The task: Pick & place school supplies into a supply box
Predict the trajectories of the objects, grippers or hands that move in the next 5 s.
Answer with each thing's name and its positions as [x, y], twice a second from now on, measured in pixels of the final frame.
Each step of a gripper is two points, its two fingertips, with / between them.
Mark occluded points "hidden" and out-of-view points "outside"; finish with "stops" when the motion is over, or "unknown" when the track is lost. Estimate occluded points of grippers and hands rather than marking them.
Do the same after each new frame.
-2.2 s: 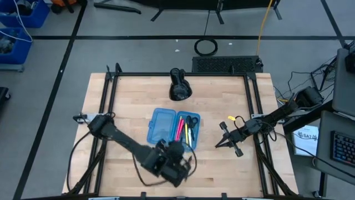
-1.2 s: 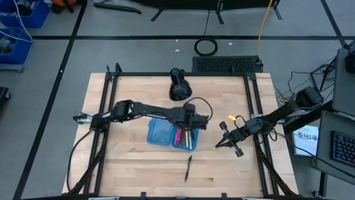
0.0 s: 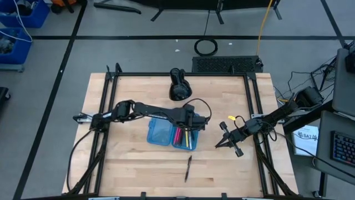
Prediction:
robot's left gripper: [184, 116]/[189, 119] [186, 132]/[191, 136] [191, 162]/[194, 165] [192, 162]/[196, 168] [188, 156]/[195, 163] [186, 159]/[190, 162] [186, 163]/[189, 165] [192, 164]/[193, 165] [194, 164]/[194, 164] [195, 161]/[196, 163] [191, 161]/[197, 167]

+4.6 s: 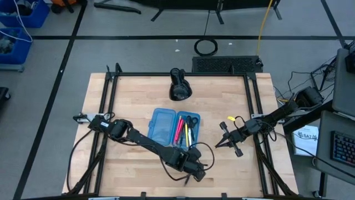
black pen: [191, 174] [191, 174] [189, 175] [183, 176] [171, 178] [162, 177] [160, 170] [172, 183] [177, 190] [178, 194] [178, 194]
robot's left gripper: [196, 164]/[197, 166] [192, 162]/[197, 168] [179, 164]/[186, 168] [174, 166]/[180, 170] [166, 169]/[168, 171] [167, 167]/[167, 168] [169, 164]/[169, 164] [176, 152]/[176, 152] [192, 178]/[193, 181] [177, 189]/[177, 189] [193, 185]/[193, 187]

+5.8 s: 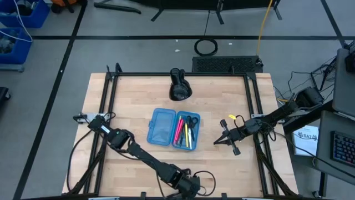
black pen: [177, 194] hidden hidden hidden hidden hidden [172, 187] [168, 185] [163, 178] [163, 177] [165, 172]
robot's left gripper: [192, 193]/[192, 194] [181, 187]/[181, 188] [176, 179]/[176, 180] [180, 169]/[180, 169] [179, 178]/[180, 178] [173, 181]/[179, 185] [168, 180]/[175, 183] [168, 176]/[169, 177] [165, 168]/[167, 169] stops

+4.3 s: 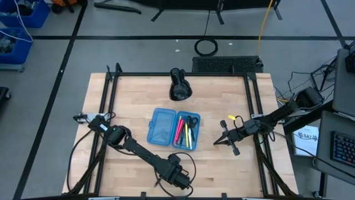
black pen: [163, 177] [163, 176] [168, 167] [179, 137] [183, 128] [183, 131] stops
robot's left gripper: [167, 168]/[168, 169] [167, 167]/[169, 168] [170, 161]/[172, 162] [186, 134]/[187, 135] [183, 122]/[184, 123] [180, 124]/[181, 125] [184, 121]/[190, 123] [178, 116]/[180, 119] [166, 144]/[166, 144] [147, 131]/[147, 131] [141, 125]/[141, 125]
robot's right gripper: [214, 144]/[214, 144] [214, 144]/[214, 144] [214, 144]/[214, 144] [214, 144]/[214, 144] [214, 144]/[214, 144] [214, 144]/[214, 144] [214, 144]/[214, 144] [214, 144]/[214, 144] [214, 143]/[214, 143] [213, 129]/[213, 129] [218, 128]/[218, 128]

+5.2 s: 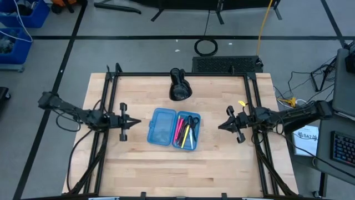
robot's right gripper: [218, 127]/[218, 127] [222, 123]/[222, 123] [225, 124]/[225, 124] [233, 139]/[233, 139] [245, 151]/[245, 151] [249, 153]/[249, 153] [224, 128]/[224, 128] [223, 130]/[223, 130] [222, 126]/[222, 126] [223, 128]/[223, 128] [220, 126]/[220, 126]

